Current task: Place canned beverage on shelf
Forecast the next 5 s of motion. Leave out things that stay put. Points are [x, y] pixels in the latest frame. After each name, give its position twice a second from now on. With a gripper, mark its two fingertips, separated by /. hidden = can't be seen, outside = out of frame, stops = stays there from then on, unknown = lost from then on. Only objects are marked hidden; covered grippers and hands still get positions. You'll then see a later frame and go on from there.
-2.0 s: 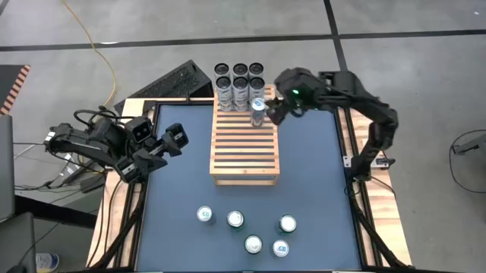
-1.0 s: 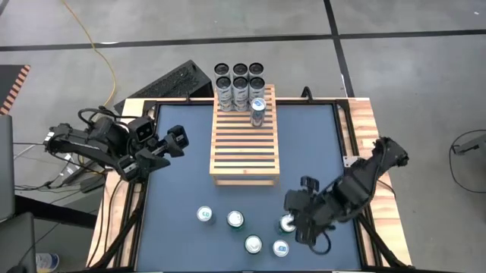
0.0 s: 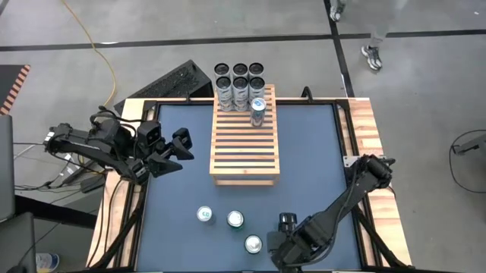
slim silver and blue can: hidden hidden hidden hidden hidden hidden [230, 116] [234, 118] [238, 119] [239, 118] [241, 116]
green can with silver top: hidden hidden [287, 224] [288, 222] [290, 219] [291, 217] stops
robot's left gripper: [192, 158]/[181, 166] [193, 159]/[182, 167] [193, 158]/[182, 166] [193, 158]/[182, 166] [187, 156]/[176, 165] [185, 158]/[174, 166] [179, 156]/[169, 164] [192, 128]/[190, 134] [201, 122]/[201, 127] [207, 123]/[208, 127] [206, 120]/[207, 124]
robot's right gripper: [281, 258]/[280, 238] [276, 258]/[277, 240] [280, 253]/[282, 241] [281, 250]/[282, 240] [283, 221]/[285, 211] [264, 169]/[267, 159] [238, 120]/[241, 111] [242, 115]/[244, 106] [242, 120]/[243, 111] [247, 118]/[248, 110] [246, 119]/[248, 108]

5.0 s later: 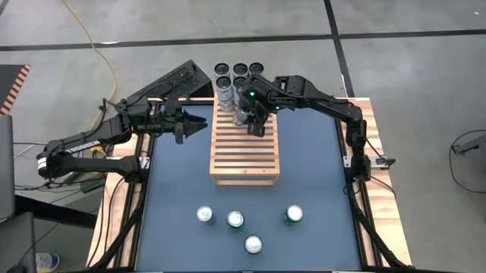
robot's left gripper: [206, 120]/[207, 124] [206, 121]/[207, 126] [215, 123]/[218, 130] [234, 126]/[234, 127] [236, 123]/[236, 123] [237, 124]/[237, 124] [236, 122]/[236, 122] [241, 123]/[241, 123] [231, 116]/[231, 116] [196, 143]/[195, 144] [176, 176]/[169, 182]
robot's right gripper: [246, 119]/[248, 108] [244, 115]/[247, 103] [239, 104]/[242, 93] [262, 86]/[267, 78] [281, 99]/[284, 94] [277, 108]/[278, 105] [270, 107]/[272, 104] [270, 104]/[272, 101] [275, 103]/[277, 100] [281, 147]/[282, 142] [278, 186]/[282, 174]

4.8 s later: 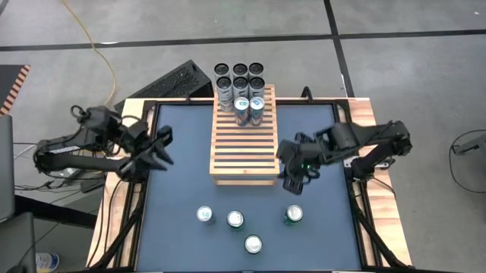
robot's left gripper: [173, 163]/[167, 168] [178, 194]/[171, 201] [189, 206]/[184, 215] [203, 219]/[200, 227] [193, 216]/[187, 226] [199, 206]/[187, 224] [209, 212]/[197, 228] [214, 214]/[203, 230] [214, 211]/[204, 227] [214, 210]/[205, 225] [211, 211]/[205, 223]
robot's right gripper: [279, 173]/[283, 163] [277, 198]/[281, 186] stops

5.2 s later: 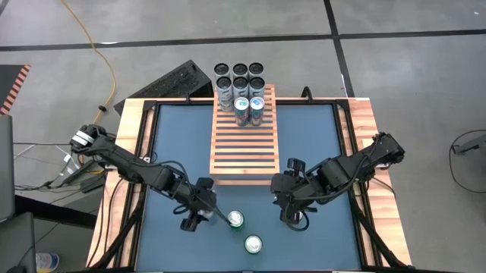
slim silver and blue can: [205, 214] [203, 208] [197, 206] [197, 182] [197, 158] [198, 138] [206, 137] [213, 135] [216, 135] stops
robot's left gripper: [211, 208]/[207, 221] [204, 200]/[209, 209] [194, 191]/[202, 197] [184, 162]/[190, 161] [184, 146]/[189, 144] [181, 130]/[184, 127] [189, 129]/[192, 125] [198, 131]/[200, 126] [201, 132]/[203, 126] [203, 135]/[205, 130] [204, 137]/[206, 132]
robot's right gripper: [276, 200]/[278, 186] [274, 195]/[277, 181] [264, 180]/[269, 167] [239, 170]/[244, 157] [223, 166]/[228, 153] [216, 153]/[223, 136] [214, 150]/[221, 128] [217, 144]/[223, 125] [220, 135]/[227, 120] [223, 133]/[225, 128] [219, 139]/[227, 122]

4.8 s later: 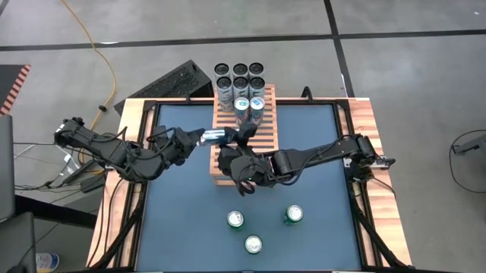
slim silver and blue can: [217, 136] [219, 138] [219, 140] [218, 141] [210, 144] [199, 142] [197, 139] [196, 137] [196, 140] [196, 145] [197, 151]
robot's left gripper: [203, 136]/[206, 131] [205, 138]/[207, 133] [206, 138]/[209, 134] [206, 139]/[210, 136] [195, 129]/[199, 134] [184, 128]/[182, 146] [178, 126]/[179, 148] [176, 126]/[174, 146] [185, 125]/[181, 145] [187, 130]/[181, 151] [196, 138]/[189, 158]
robot's right gripper: [221, 136]/[226, 126] [219, 137]/[227, 120] [221, 134]/[224, 126] [220, 136]/[224, 127] [213, 145]/[217, 136] [197, 150]/[199, 140] [193, 143]/[195, 133] [191, 144]/[191, 133] [191, 148]/[190, 136] [191, 154]/[190, 142] [194, 162]/[191, 151]

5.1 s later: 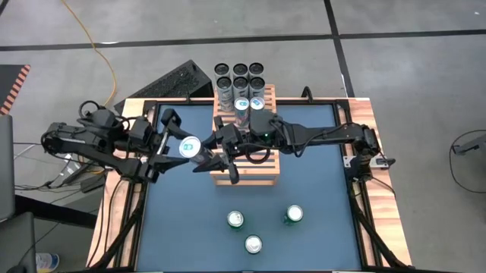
slim silver and blue can: [197, 152] [200, 160] [202, 165] [202, 167] [203, 166] [203, 164] [203, 164] [204, 164] [199, 153] [206, 135] [218, 120]
robot's left gripper: [196, 138]/[188, 159] [201, 145]/[192, 165] [202, 149]/[191, 169] [205, 154]/[193, 174] [205, 154]/[194, 174] [209, 153]/[197, 173] [209, 153]/[198, 173] [209, 154]/[200, 172] [199, 140]/[192, 157] [208, 124]/[207, 140] [223, 106]/[225, 119]
robot's right gripper: [194, 163]/[191, 152] [197, 171]/[193, 161] [201, 178]/[196, 168] [202, 179]/[196, 169] [202, 180]/[195, 168] [201, 178]/[196, 167] [201, 179]/[196, 168] [201, 178]/[195, 164] [216, 175]/[212, 160] [268, 140]/[268, 123] [285, 143]/[284, 124]

